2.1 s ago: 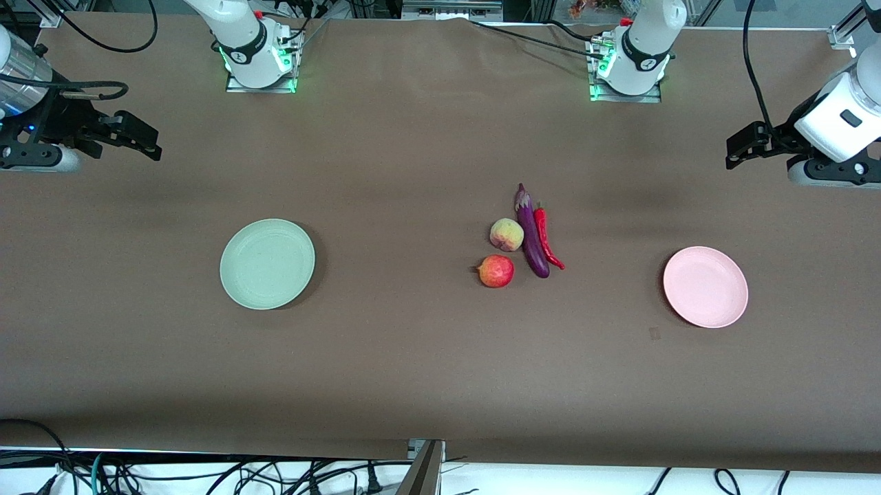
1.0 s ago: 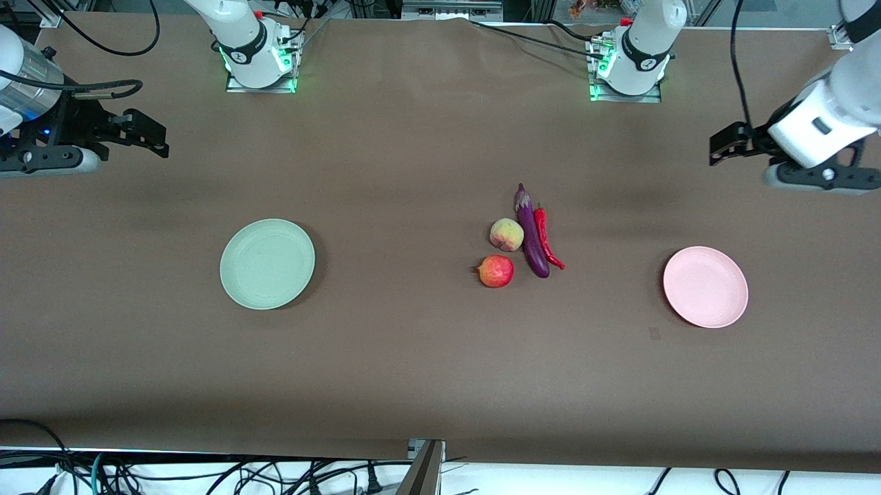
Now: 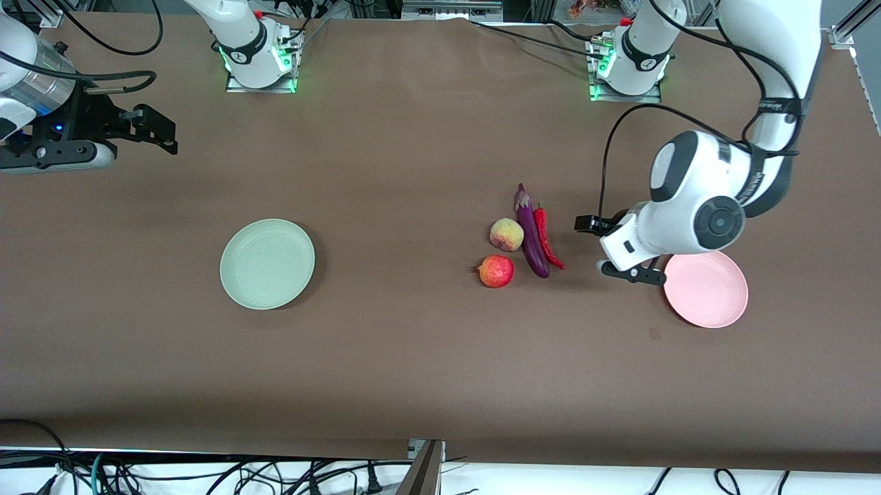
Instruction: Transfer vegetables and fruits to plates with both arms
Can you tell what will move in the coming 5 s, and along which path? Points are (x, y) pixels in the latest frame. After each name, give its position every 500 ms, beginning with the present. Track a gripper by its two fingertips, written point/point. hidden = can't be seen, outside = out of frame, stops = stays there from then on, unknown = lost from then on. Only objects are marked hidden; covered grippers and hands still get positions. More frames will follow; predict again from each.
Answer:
red chili pepper: (545, 238) (545, 238) (545, 238) (547, 238) (552, 238) (559, 238) (568, 238) (643, 257) (681, 273) (694, 285) (703, 293)
robot's left gripper: (580, 227)/(618, 235) (553, 228)/(588, 237) (540, 229)/(573, 237) (539, 233)/(561, 239) (536, 234)/(559, 238) (545, 236)/(563, 239) (553, 236)/(562, 238) (637, 257)/(648, 260) (697, 278)/(708, 283) (699, 289)/(724, 303) (685, 280)/(720, 303)
robot's right gripper: (118, 154)/(174, 150) (123, 154)/(178, 150) (131, 156)/(186, 151) (148, 164)/(201, 157) (197, 178)/(248, 174) (316, 199)/(361, 200) (420, 205)/(459, 216) (472, 227)/(508, 237) (479, 254)/(516, 257) (474, 265)/(512, 265) (476, 272)/(514, 270)

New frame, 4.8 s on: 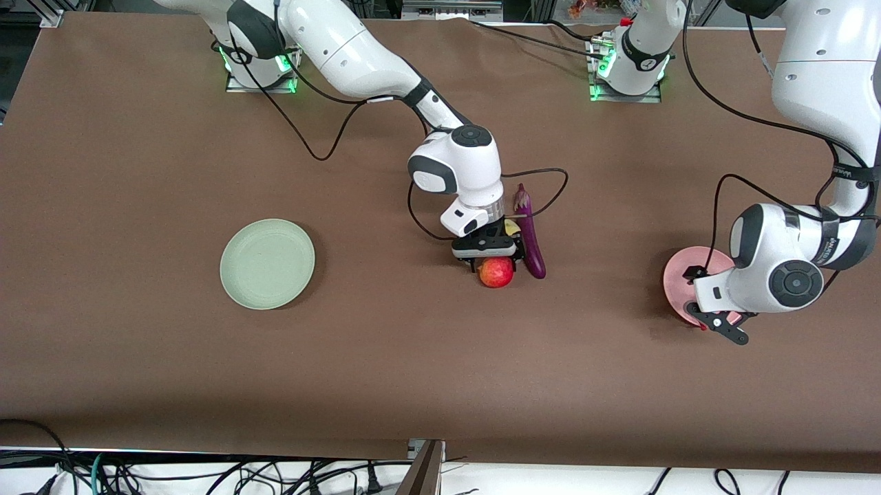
purple eggplant: (530, 232) (530, 232) (530, 232) (530, 232) (530, 232) (530, 232) (530, 232) (529, 233) (528, 233) (548, 240) (600, 256)
red pomegranate: (496, 271) (496, 271) (495, 272) (461, 276) (371, 278) (277, 271) (262, 265) (253, 261) stops
robot's left gripper: (691, 282)/(726, 304) (685, 280)/(719, 303) (685, 280)/(719, 303) (676, 272)/(711, 295) (617, 249)/(653, 266) (542, 222)/(579, 234) (525, 216)/(559, 228) (513, 208)/(545, 221) (519, 211)/(537, 218) (524, 214)/(535, 218) (571, 222)/(582, 225)
robot's right gripper: (475, 271)/(512, 269) (475, 273)/(512, 271) (481, 275)/(512, 273) (469, 279)/(502, 277) (371, 291)/(406, 284) (257, 278)/(290, 267) (235, 273)/(265, 263) (263, 261)/(301, 253) (388, 229)/(426, 233) (429, 232)/(465, 240) (463, 227)/(497, 237)

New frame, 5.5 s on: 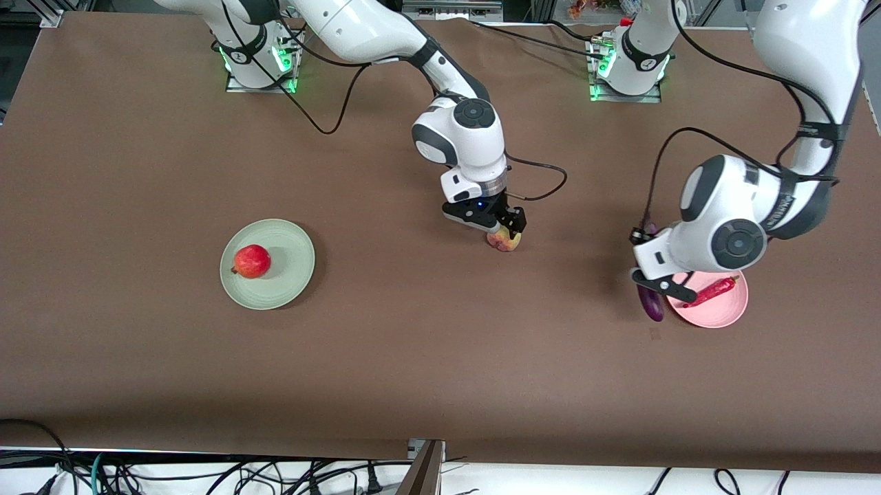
purple eggplant: (648, 271) (689, 290) (708, 289) (700, 289) stops
yellow-pink peach: (505, 235) (505, 235) (501, 242) (470, 252) hidden hidden hidden (290, 250) (290, 245) stops
robot's left gripper: (641, 244)/(652, 249) (693, 265)/(703, 272) (714, 263)/(724, 269) (699, 260)/(724, 276) (693, 264)/(728, 289) (725, 236)/(770, 262) (753, 233)/(814, 236) (730, 183)/(790, 184) (747, 177)/(804, 178) stops
robot's right gripper: (479, 226)/(511, 237) (487, 232)/(519, 243) (488, 238)/(515, 247) (454, 253)/(485, 260) (375, 270)/(410, 269) (278, 274)/(312, 264) (260, 269)/(292, 260) (255, 269)/(293, 259) (253, 270)/(291, 261) (228, 251)/(271, 244) (151, 172)/(201, 166)

